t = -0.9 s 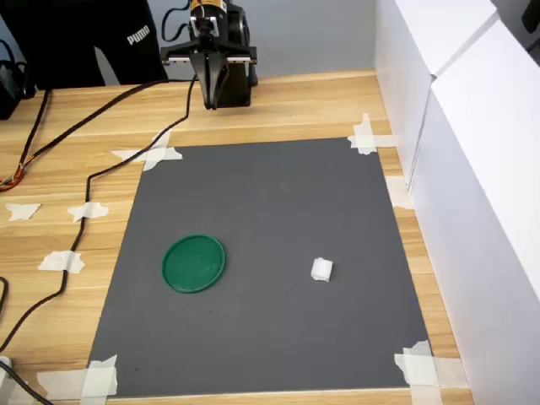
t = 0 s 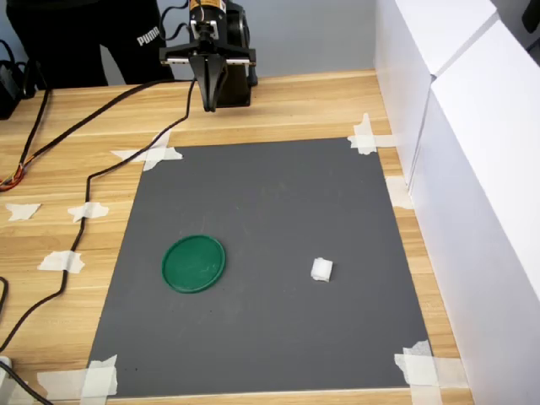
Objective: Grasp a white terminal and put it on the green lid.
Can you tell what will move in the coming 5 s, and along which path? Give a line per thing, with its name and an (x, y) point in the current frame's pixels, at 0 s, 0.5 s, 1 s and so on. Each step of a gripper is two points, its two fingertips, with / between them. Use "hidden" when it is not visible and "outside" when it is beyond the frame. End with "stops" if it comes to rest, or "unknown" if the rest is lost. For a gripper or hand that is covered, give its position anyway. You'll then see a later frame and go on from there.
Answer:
gripper: (211, 110)/(211, 110) (201, 109)/(201, 109) (200, 145)/(200, 145) (288, 158)/(288, 158) (316, 178)/(292, 203) (354, 164)/(321, 205) (353, 202)/(322, 240) (335, 231)/(303, 266) (336, 240)/(306, 276) (335, 247)/(303, 282) (330, 253)/(309, 277)

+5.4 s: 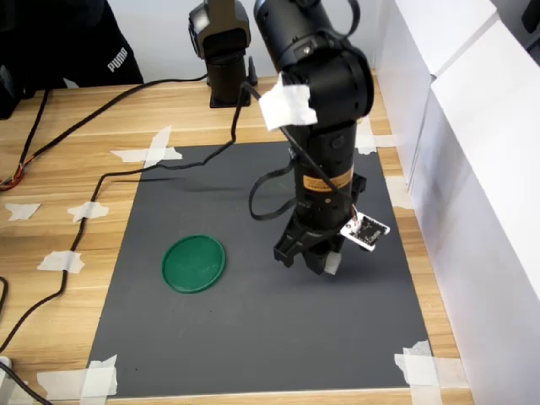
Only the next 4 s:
white terminal: (330, 262) (258, 242) (186, 222) (186, 235) (186, 247) (186, 255) stops
gripper: (331, 252)/(315, 269) (257, 215)/(232, 230) (196, 214)/(172, 226) (191, 235)/(168, 246) (195, 240)/(174, 253) (202, 238)/(164, 261) (176, 184)/(167, 185) (173, 89)/(173, 89) (200, 100)/(200, 100)

